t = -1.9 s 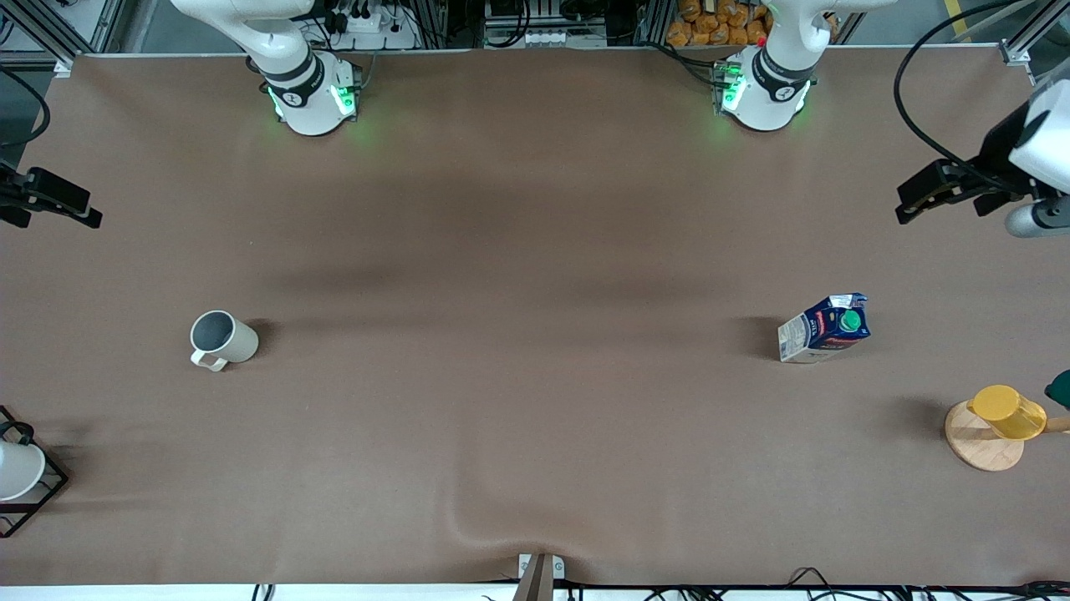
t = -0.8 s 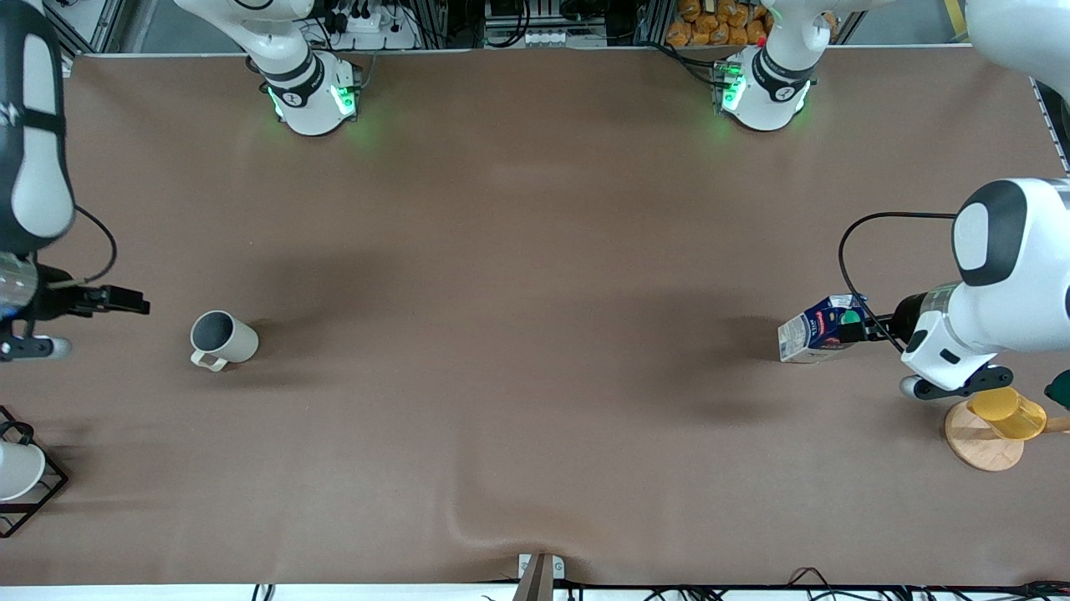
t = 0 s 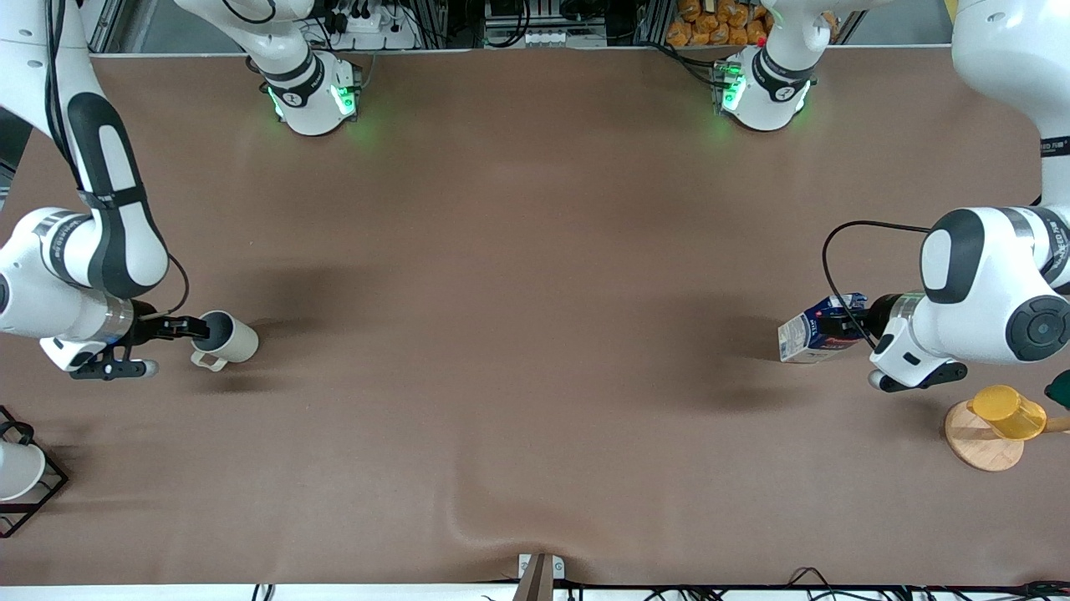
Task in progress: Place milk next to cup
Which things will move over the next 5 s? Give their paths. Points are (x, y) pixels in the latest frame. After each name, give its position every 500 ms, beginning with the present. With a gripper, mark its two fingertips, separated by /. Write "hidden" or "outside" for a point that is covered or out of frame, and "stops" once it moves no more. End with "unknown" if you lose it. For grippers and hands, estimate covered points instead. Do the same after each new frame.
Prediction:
grey mug: (222, 339) (229, 340) (239, 342) (314, 341) (428, 336) (497, 339) (515, 335) (532, 330) (542, 327) stops
blue and white milk carton: (824, 329) (826, 329) (828, 336) (826, 330) (826, 324) (829, 327) (826, 325) (824, 323) (807, 316) (763, 302) (700, 281)
robot's left gripper: (824, 322)/(873, 312) (830, 323)/(859, 317) (833, 328)/(857, 323) (829, 316)/(856, 313) (832, 311)/(859, 308) (836, 313)/(864, 311) (831, 312)/(859, 311) (827, 311)/(856, 309) (815, 299)/(844, 299) (774, 284)/(803, 286) (704, 256)/(733, 260)
robot's right gripper: (169, 335)/(204, 333) (201, 338)/(203, 338) (209, 339)/(211, 339) (284, 334)/(285, 335) (409, 321)/(411, 322) (493, 323)/(494, 324) (527, 310)/(528, 311) (530, 310)/(532, 312) (486, 304)/(512, 330) (366, 308)/(409, 339) (210, 333)/(262, 352)

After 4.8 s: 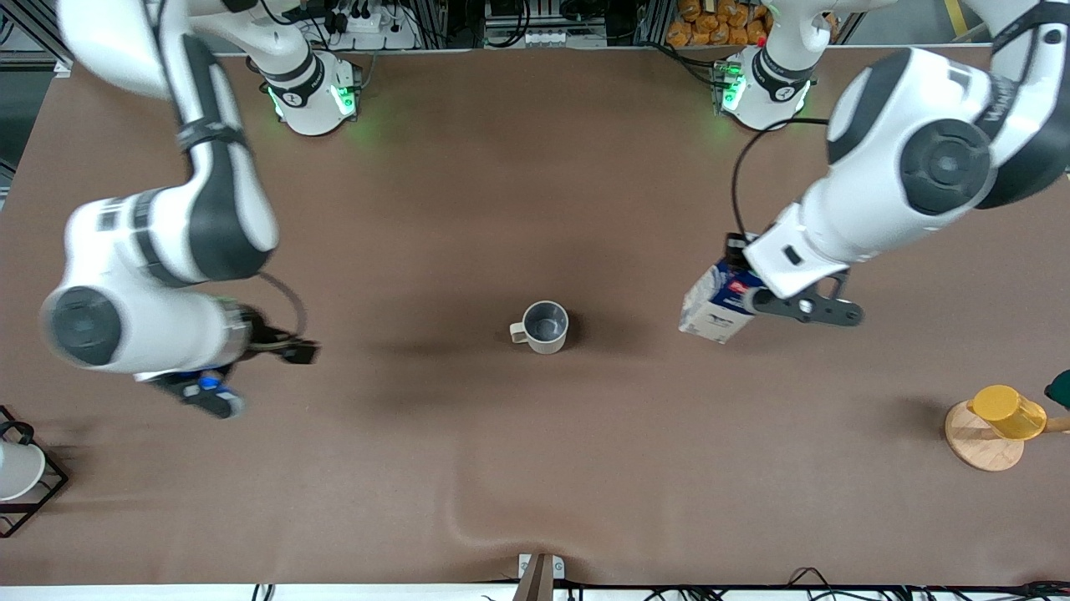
blue and white milk carton: (726, 292) (650, 259) hidden hidden hidden (553, 263) stops
robot's left gripper: (732, 267)/(761, 272) (636, 234)/(664, 236) (585, 227)/(610, 227) (548, 229)/(573, 228) (536, 240)/(560, 239) (537, 248)/(562, 247) (532, 256)/(569, 253) (533, 250)/(586, 247) (658, 240)/(724, 229) (829, 260)/(899, 252) (890, 248)/(964, 242)
robot's right gripper: (256, 324)/(306, 347) (123, 335)/(180, 344) (77, 290)/(134, 298) (101, 259)/(154, 265) (104, 247)/(162, 250) (72, 247)/(136, 250) (66, 259)/(131, 261) (35, 256)/(103, 250) (42, 254)/(111, 254) (42, 248)/(111, 251) (35, 247)/(104, 251)

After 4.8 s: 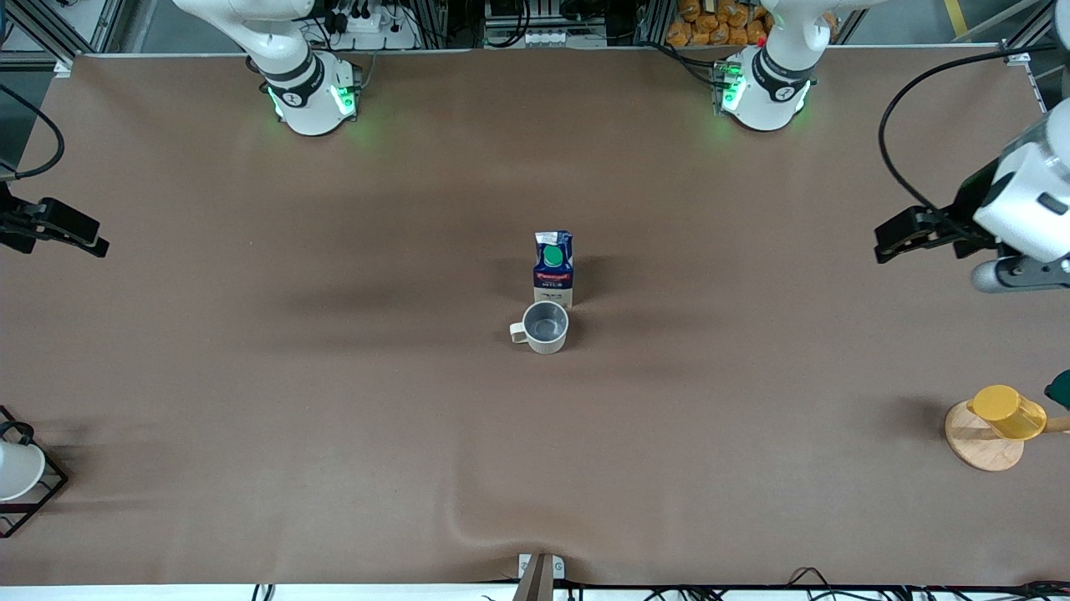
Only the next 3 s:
robot's left gripper: (880, 258)/(952, 252) (892, 244)/(965, 237) (919, 239)/(992, 229) (915, 211)/(988, 202) (923, 219)/(998, 212) (919, 217)/(994, 210) (915, 217)/(989, 211)

